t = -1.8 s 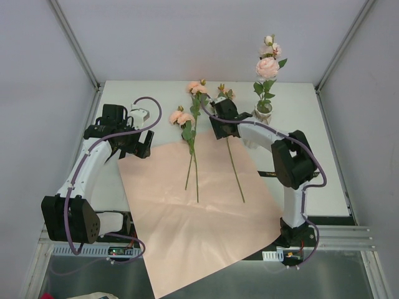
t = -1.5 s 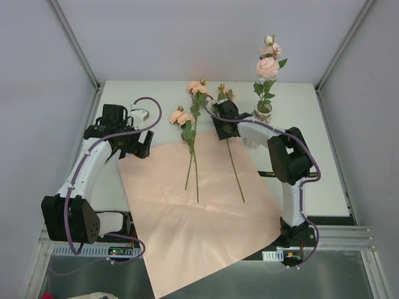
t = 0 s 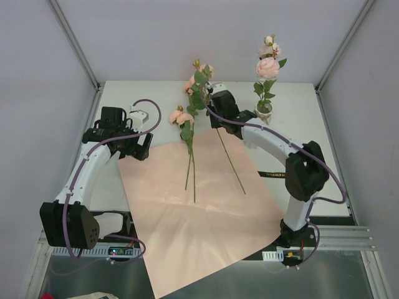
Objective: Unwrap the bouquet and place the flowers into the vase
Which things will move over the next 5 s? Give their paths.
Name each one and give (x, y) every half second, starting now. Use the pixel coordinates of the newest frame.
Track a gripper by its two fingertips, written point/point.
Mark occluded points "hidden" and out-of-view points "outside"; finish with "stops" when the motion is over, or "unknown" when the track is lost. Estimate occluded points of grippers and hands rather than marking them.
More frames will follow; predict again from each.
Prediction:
long peach rose stem: (216, 121) (221, 74) (260, 52) (287, 40) (293, 43) (293, 54) (285, 62) (279, 67) stops
robot's right gripper: (214, 119)/(214, 119) (219, 77)/(219, 77) (271, 22)/(271, 22) (292, 29)/(293, 29) (299, 36)/(300, 36) (287, 57)/(293, 58) (278, 67)/(296, 68) (205, 115)/(220, 108) (193, 146)/(202, 140) (193, 156)/(200, 151) (193, 156)/(198, 153)

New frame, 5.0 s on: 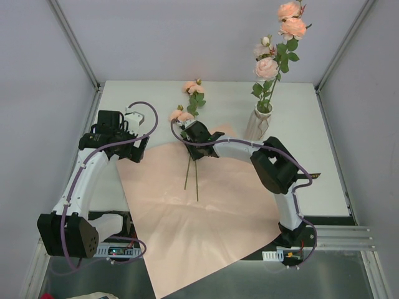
short peach rose stem: (189, 146) (188, 145) (195, 102) (231, 83) (266, 64) (279, 61) (274, 74) (271, 87) stops
robot's right gripper: (193, 156)/(197, 153) (195, 149)/(196, 149) (205, 116)/(206, 116) (266, 41)/(267, 41) (280, 50)/(280, 50) (284, 59)/(284, 59) (275, 74)/(291, 74) (207, 91)/(227, 83) (182, 136)/(198, 128) (187, 132)/(200, 128) (186, 135)/(195, 133)

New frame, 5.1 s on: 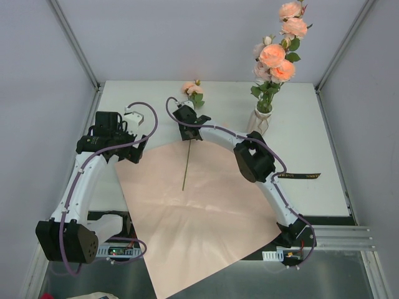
long peach rose stem with bud: (191, 129) (192, 124) (193, 109) (218, 51) (260, 34) (272, 33) (280, 35) (277, 52) (282, 72) (262, 95) (262, 95)
robot's right gripper: (187, 136)/(193, 134) (191, 135)/(192, 135) (193, 115)/(194, 114) (215, 63)/(216, 62) (282, 38)/(282, 38) (283, 39)/(283, 39) (277, 42)/(277, 42) (273, 66)/(273, 66) (270, 82)/(284, 80) (267, 112)/(291, 113) (269, 130)/(292, 135)

